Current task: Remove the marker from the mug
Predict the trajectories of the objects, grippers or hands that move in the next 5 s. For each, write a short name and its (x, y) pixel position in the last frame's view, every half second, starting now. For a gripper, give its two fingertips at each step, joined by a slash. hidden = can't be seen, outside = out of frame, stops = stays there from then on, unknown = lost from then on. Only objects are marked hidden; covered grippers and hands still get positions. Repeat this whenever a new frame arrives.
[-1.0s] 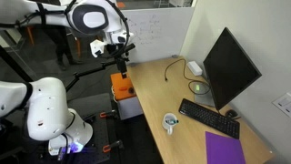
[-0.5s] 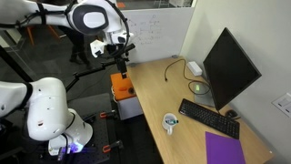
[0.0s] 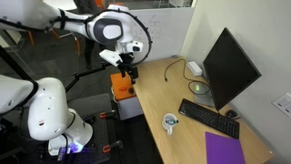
gripper: (134, 83)/(125, 77) (151, 94)/(138, 91) (162, 98)/(147, 98) (164, 98)/(149, 99) (164, 103)/(151, 106) (172, 112)/(164, 117) (173, 113)/(170, 118) (172, 116)/(168, 121) (172, 118)/(169, 123) (175, 118)/(172, 122) (174, 121)/(172, 122)

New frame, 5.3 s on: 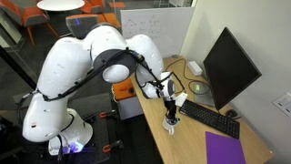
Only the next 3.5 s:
green-capped marker: (173, 121) (172, 116) (167, 105) (161, 92) (158, 88) (157, 89) stops
gripper: (174, 121)/(173, 122) (176, 116)/(175, 118) (169, 104)/(168, 106) (162, 89)/(161, 91) (160, 86)/(159, 87) (159, 85)/(158, 87) (164, 84)/(161, 88) (166, 84)/(161, 88)

